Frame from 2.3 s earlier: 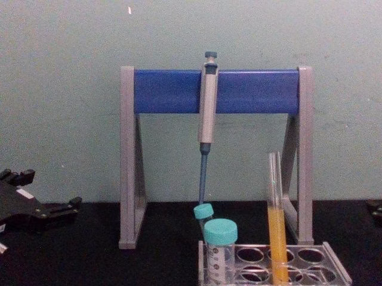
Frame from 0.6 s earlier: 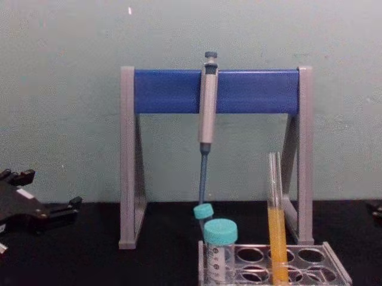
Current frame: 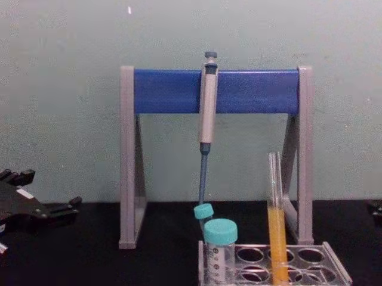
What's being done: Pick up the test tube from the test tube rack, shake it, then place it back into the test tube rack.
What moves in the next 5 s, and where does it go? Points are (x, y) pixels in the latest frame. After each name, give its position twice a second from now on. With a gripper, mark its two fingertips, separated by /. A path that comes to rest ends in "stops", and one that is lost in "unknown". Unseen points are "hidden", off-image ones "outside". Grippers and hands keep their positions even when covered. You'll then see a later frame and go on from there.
robot's right gripper: (371, 205)/outside (368, 207)/outside (366, 206)/outside (344, 205)/outside (312, 203)/(353, 185) (285, 212)/(324, 195) (266, 223)/(304, 208) (252, 226)/(290, 211) (245, 224)/(283, 209) (245, 223)/(282, 208) (251, 221)/(276, 211)

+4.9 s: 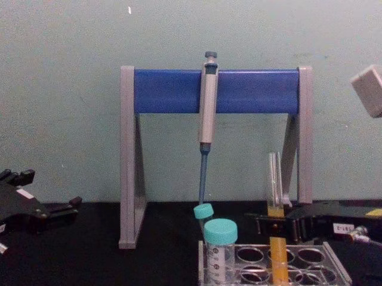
glass test tube with orange liquid: (278, 226) (278, 226) (277, 227) (278, 223) (282, 212) (286, 200) (287, 179) (296, 166) (301, 164) (301, 163) (293, 163)
robot's right gripper: (249, 222)/(278, 210) (260, 218)/(270, 214) (261, 218)/(270, 214) (258, 218)/(267, 214) (265, 207)/(274, 203) (269, 190)/(278, 186) (269, 168)/(278, 165) (281, 160)/(290, 155) (281, 158)/(290, 153) (282, 157)/(291, 152) (276, 157)/(285, 152)

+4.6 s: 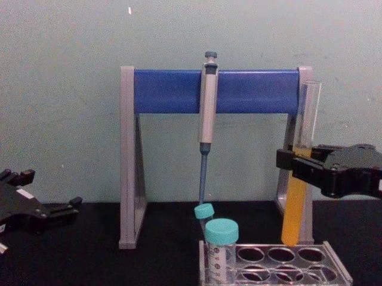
glass test tube with orange liquid: (301, 163) (291, 163) (270, 154) (293, 147) (308, 142) (292, 154) (274, 157) (272, 149) (289, 154) (274, 169) (266, 155)
robot's right gripper: (282, 157)/(291, 152) (271, 157)/(280, 152) (252, 145)/(261, 141) (274, 133)/(282, 130) (297, 135)/(305, 132) (273, 150)/(281, 146) (245, 152)/(253, 147) (255, 142)/(263, 138) (280, 149)/(288, 145) (257, 166)/(265, 161) (246, 148)/(255, 143)

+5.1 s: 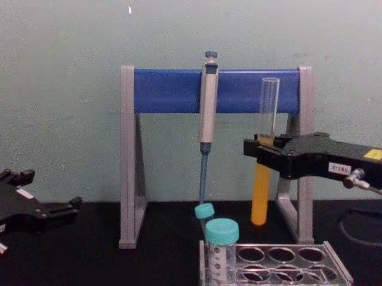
glass test tube with orange liquid: (264, 151) (297, 151) (294, 160) (289, 162) (284, 161) (285, 160) (302, 156) (316, 164) (320, 172) (320, 180) (321, 189)
robot's right gripper: (248, 145)/(257, 140) (279, 144)/(287, 139) (288, 155)/(295, 150) (265, 153)/(274, 149) (266, 154)/(275, 149) (268, 153)/(276, 148) (284, 150)/(292, 145) (298, 159)/(306, 153) (301, 166)/(309, 161) (302, 173)/(309, 167) (302, 182)/(309, 176)

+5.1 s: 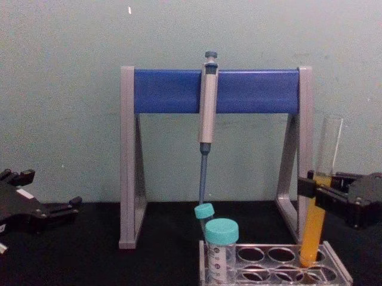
glass test tube with orange liquid: (321, 191) (320, 201) (319, 212) (318, 222) (317, 228) (318, 228) (318, 228) (318, 227) (303, 227) stops
robot's right gripper: (302, 184)/(309, 178) (301, 193)/(308, 188) (300, 204)/(307, 198) (300, 215)/(307, 208) (298, 220)/(305, 214) (300, 221)/(306, 215) (300, 221)/(307, 215) (294, 224)/(308, 212) (288, 231)/(315, 207) (287, 232)/(316, 206) (300, 207)/(330, 185)

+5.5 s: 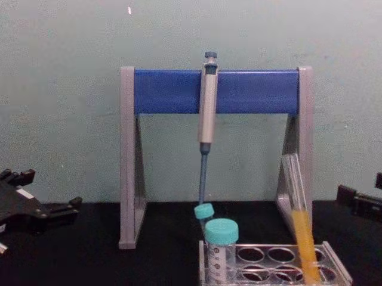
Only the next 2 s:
robot's right gripper: (341, 194)/(379, 179) (338, 196)/(381, 186) (334, 196)/(378, 186) stops

